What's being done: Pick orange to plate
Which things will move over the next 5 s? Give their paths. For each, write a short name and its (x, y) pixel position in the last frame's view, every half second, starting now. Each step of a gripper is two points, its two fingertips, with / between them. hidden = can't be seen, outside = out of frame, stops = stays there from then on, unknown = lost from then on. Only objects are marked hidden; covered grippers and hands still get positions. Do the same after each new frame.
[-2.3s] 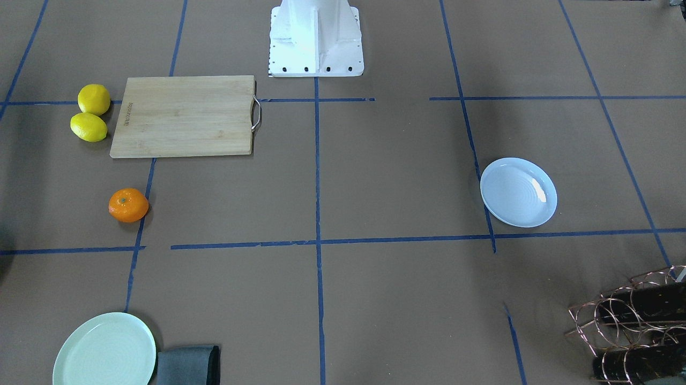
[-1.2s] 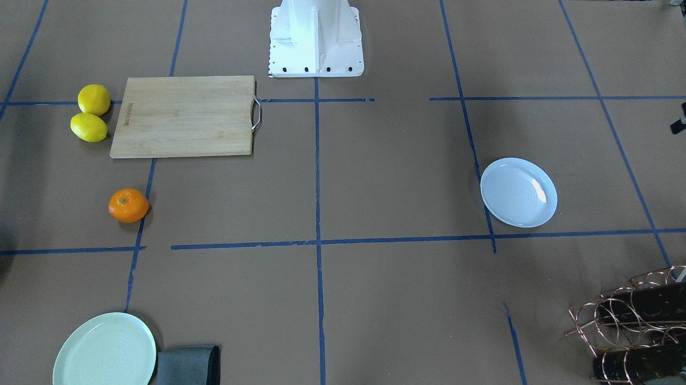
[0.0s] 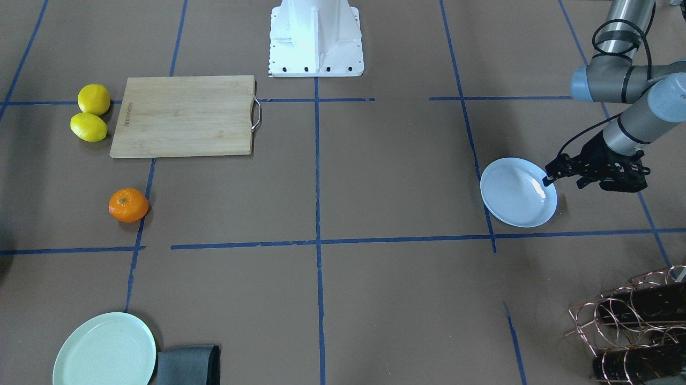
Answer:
pale blue plate: (519, 192) (517, 192) (515, 192) (476, 190) (418, 188) (375, 187) (343, 187) (318, 187) stops
robot's left gripper: (576, 187)/(545, 184) (569, 191)/(540, 189) (551, 194)/(546, 193) (514, 194)/(513, 194) (417, 188)/(416, 188) (366, 189)/(365, 189) (355, 187)/(354, 187) (357, 188)/(346, 186) (365, 184)/(334, 176) (369, 182)/(337, 174) (376, 184)/(344, 177)
robot's right gripper: outside outside outside outside outside outside outside outside (20, 179)/outside (103, 202)/(62, 206) (138, 207)/(99, 209)

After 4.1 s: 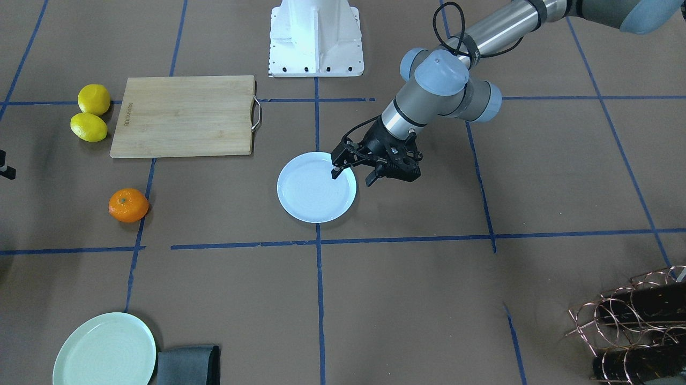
orange: (129, 205) (129, 205) (129, 205) (129, 205) (129, 205) (129, 205) (143, 204) (177, 201) (222, 194) (267, 186) (310, 179)
robot's left gripper: (365, 183)/(334, 175) (370, 182)/(338, 174) (379, 186)/(347, 178) (389, 187)/(357, 180) (392, 186)/(358, 178) (406, 178)/(373, 170) (436, 172)/(403, 163) (518, 172)/(484, 161) (592, 168)/(553, 156) (602, 167)/(562, 156) (602, 168)/(562, 156)
robot's right gripper: (38, 183)/outside (112, 205)/(72, 208) (141, 208)/(102, 209) (143, 207)/(104, 208) (146, 208)/(108, 208) (150, 206)/(113, 207) (152, 207)/(121, 208) (218, 199)/(188, 201) (311, 183)/(282, 184) (329, 180)/(301, 181) (331, 184)/(303, 185)

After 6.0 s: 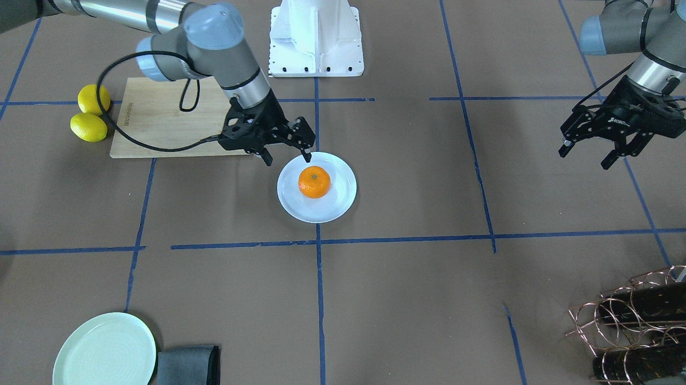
robot's left gripper: (602, 168)/(562, 156) (603, 165)/(564, 154) (658, 155)/(616, 141) outside/(648, 125) outside/(653, 118) outside/(680, 104) outside outside outside stops
robot's right gripper: (307, 161)/(271, 164) (166, 157)/(128, 160) (9, 166)/outside outside outside outside outside outside outside outside outside

